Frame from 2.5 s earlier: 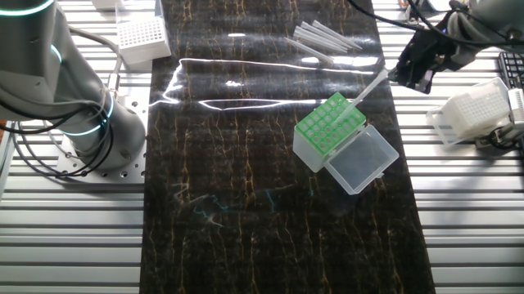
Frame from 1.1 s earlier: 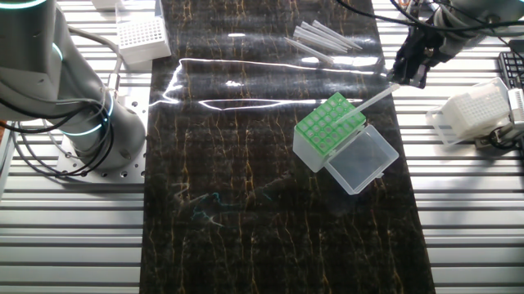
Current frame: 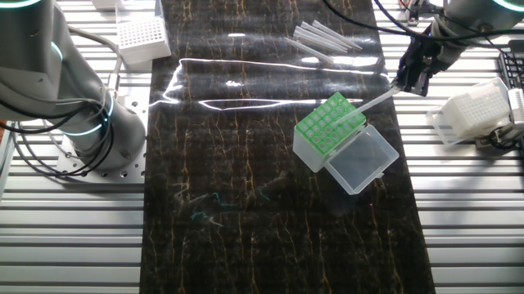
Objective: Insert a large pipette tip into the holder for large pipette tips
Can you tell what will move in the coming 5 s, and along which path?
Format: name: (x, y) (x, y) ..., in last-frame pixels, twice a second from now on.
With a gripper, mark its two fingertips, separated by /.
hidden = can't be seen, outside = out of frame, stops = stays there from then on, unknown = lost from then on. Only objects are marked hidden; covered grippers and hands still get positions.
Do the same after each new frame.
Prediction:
gripper: (395, 87)/(395, 87) (397, 89)/(397, 89) (395, 77)/(395, 77) (415, 79)/(415, 79) (408, 79)/(408, 79) (396, 75)/(396, 75) (391, 73)/(391, 73) (388, 78)/(388, 78) (389, 78)/(389, 78) (389, 78)/(389, 78) (390, 74)/(389, 79)

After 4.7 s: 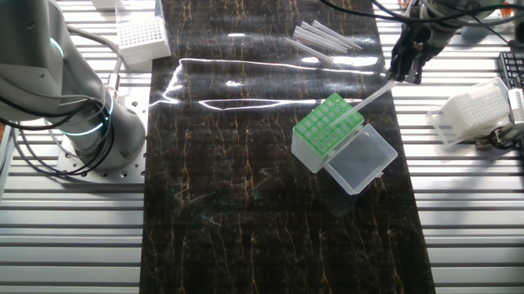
large translucent pipette tip: (363, 104) (364, 106) (365, 109) (362, 108) (358, 106) (355, 104) (352, 101) (349, 98) stops
gripper: (389, 78)/(389, 78) (391, 72)/(390, 80) (392, 75)/(392, 83) (390, 78)/(391, 86) (386, 81)/(387, 90) (388, 79)/(388, 88) (388, 79)/(389, 88) (390, 85)/(391, 94) (389, 91)/(390, 100) (366, 101)/(368, 110) (377, 95)/(378, 104)

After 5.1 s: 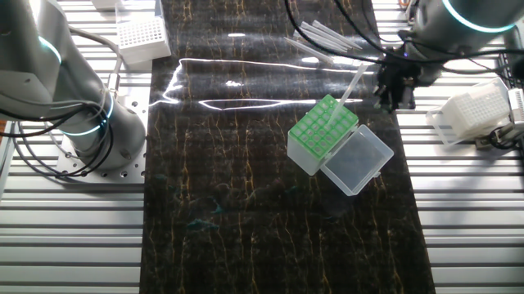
gripper: (376, 93)/(377, 102) (378, 93)/(379, 102) (376, 95)/(380, 102) (376, 96)/(381, 103) (384, 105)/(384, 105) (389, 108)/(389, 108) (387, 109)/(387, 109) (387, 109)/(387, 109) (384, 111)/(384, 111) stops

